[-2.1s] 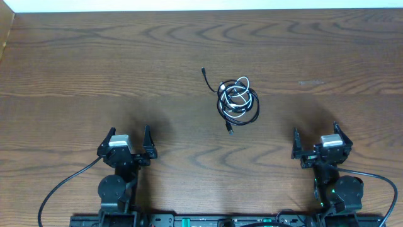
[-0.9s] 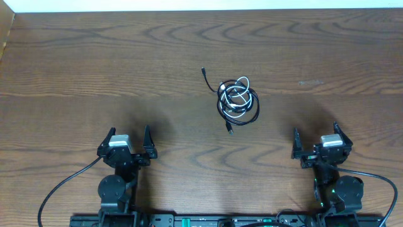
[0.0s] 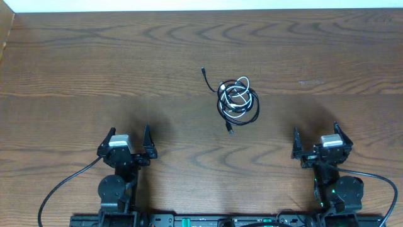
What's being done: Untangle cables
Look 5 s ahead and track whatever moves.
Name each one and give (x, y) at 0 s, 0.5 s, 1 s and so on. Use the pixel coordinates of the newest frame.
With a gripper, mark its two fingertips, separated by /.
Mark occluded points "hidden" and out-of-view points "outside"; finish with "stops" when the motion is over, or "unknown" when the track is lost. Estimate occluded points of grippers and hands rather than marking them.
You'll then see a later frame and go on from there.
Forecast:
robot's left gripper: (115, 129)/(147, 127) (115, 129)/(147, 127) (117, 130)/(147, 127) (122, 131)/(150, 126) (129, 131)/(157, 126) (127, 139)/(157, 133) (137, 123)/(165, 118) (145, 90)/(176, 88) (180, 80)/(209, 83) (207, 88)/(233, 91) (218, 97)/(232, 99)
robot's right gripper: (295, 129)/(331, 124) (295, 129)/(331, 124) (295, 129)/(331, 125) (294, 130)/(327, 128) (292, 122)/(325, 120) (292, 115)/(326, 112) (291, 108)/(325, 105) (291, 106)/(325, 103) (291, 106)/(325, 103) (291, 106)/(325, 103) (291, 109)/(325, 106)

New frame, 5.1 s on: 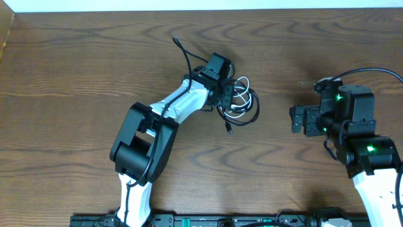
black cable: (236, 102) (234, 112) (241, 115) (247, 119) (248, 120) (248, 121) (247, 119) (245, 112) (241, 115) (239, 111) (237, 116)
white cable: (236, 98) (236, 105) (241, 110) (246, 116) (249, 118) (250, 121) (248, 120) (245, 115) (241, 118) (238, 113) (236, 117)
robot's left gripper: (219, 98)/(230, 100) (219, 109)/(225, 109) (231, 105)/(232, 105) (244, 107)/(245, 107) (255, 108)/(255, 108) (256, 108)/(257, 108) (247, 111)/(248, 111) (264, 100)/(265, 100) (242, 99)/(243, 100) (256, 95)/(257, 95) (259, 98)/(260, 98)
robot's right gripper: (291, 109)/(325, 106) (290, 110)/(324, 107) (279, 110)/(309, 106) (263, 114)/(287, 112) (266, 117)/(275, 117) (268, 117)/(268, 117) (266, 122)/(278, 122) (261, 123)/(261, 123) (279, 126)/(279, 126) (248, 118)/(260, 117) (241, 109)/(250, 107)

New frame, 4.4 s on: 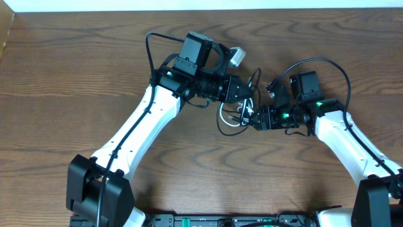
black cable: (240, 110) (238, 115) (238, 117) (243, 113) (236, 117) (237, 114) (235, 121) (229, 126) (227, 126) (227, 126) (231, 123)
white cable: (238, 112) (237, 116) (238, 119) (243, 115) (222, 115) (204, 112) (188, 112) (175, 117) (174, 122) (174, 122) (183, 120)
robot's left gripper: (252, 94)/(253, 94) (259, 98)/(259, 98) (258, 97)/(259, 97) (214, 101)/(215, 101) (186, 97)/(187, 97) (167, 92)/(169, 92) (152, 88)/(154, 87) (161, 82)/(169, 80) (159, 101)/(175, 98) (159, 115)/(176, 116) (181, 111)/(182, 111)
robot's right gripper: (249, 119)/(262, 119) (242, 110)/(252, 108) (245, 111)/(245, 111) (277, 125)/(277, 125) (304, 133)/(304, 133) (331, 137)/(331, 137) (360, 147)/(360, 147) (335, 121)/(340, 125) (312, 113)/(322, 119) (310, 113)/(320, 119) (308, 112)/(319, 119)

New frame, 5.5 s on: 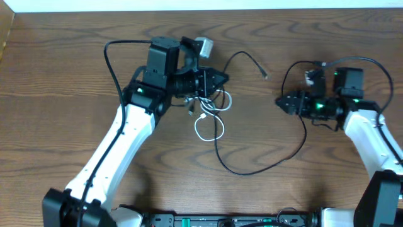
black cable: (251, 117) (269, 112) (268, 110) (268, 111) (267, 114) (264, 123) (264, 125) stops
white cable: (210, 112) (227, 118) (225, 121) (224, 122) (225, 123) (236, 121) (247, 111) (243, 109) (236, 111) (235, 112) (232, 112)
robot's left gripper: (229, 76)/(229, 77) (245, 57)/(246, 57) (246, 51)/(247, 52) (246, 51)/(247, 52) (244, 55)/(245, 55) (207, 81)/(208, 81) (179, 89)/(185, 89) (177, 91)/(195, 90) (196, 90)/(218, 92) (212, 86)/(228, 89) (217, 79)/(230, 82)
robot's right gripper: (274, 101)/(289, 105) (246, 103)/(262, 102) (225, 119)/(242, 113) (223, 125)/(228, 122) (239, 123)/(239, 123) (255, 120)/(255, 120) (264, 103)/(264, 103) (242, 102)/(242, 102) (236, 106)/(236, 106) (234, 108)/(234, 108) (231, 113)/(231, 113)

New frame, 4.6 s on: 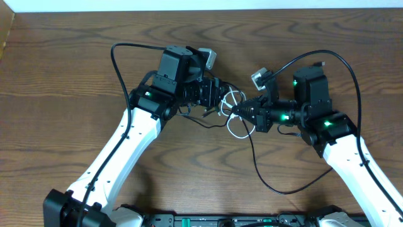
black cable: (262, 126) (261, 126) (261, 127) (261, 127) (262, 127) (263, 128) (264, 131) (264, 131) (264, 131) (268, 128) (275, 124)
white cable: (235, 112) (231, 113) (228, 115) (228, 117) (229, 118) (234, 119) (246, 122) (246, 121) (246, 120) (255, 100) (272, 67)
robot's left gripper: (213, 85)/(228, 88) (216, 78)/(231, 82) (213, 82)/(230, 86) (225, 86)/(238, 93) (235, 93)/(243, 100) (227, 90)/(235, 96) (212, 105)/(223, 109) (202, 110)/(214, 113) stops
robot's right gripper: (233, 109)/(233, 109) (231, 114)/(231, 114) (230, 115)/(230, 115) (230, 115)/(230, 115) (230, 115)/(230, 115) (243, 117)/(249, 114) (255, 122)/(271, 119) (247, 141)/(265, 139) (242, 141)/(246, 139) (247, 124)/(247, 124) (293, 25)/(293, 25)

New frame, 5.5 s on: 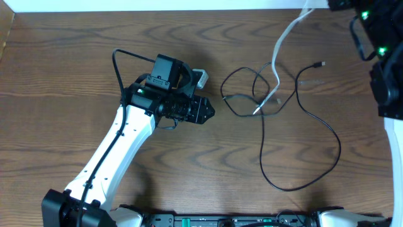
black cable: (281, 120) (289, 120) (296, 120) (302, 120) (302, 120) (302, 120) (302, 120) (302, 120) (302, 120) (307, 120) (312, 121)
white cable: (288, 35) (319, 50) (350, 65) (373, 84) (365, 119) (363, 124) (363, 124) (363, 124) (365, 110) (377, 90) (387, 74)
robot's right gripper: outside outside outside outside outside (362, 85)/(397, 102) (337, 111)/(359, 124) (331, 124)/(339, 129) (353, 88)/(353, 88) outside outside

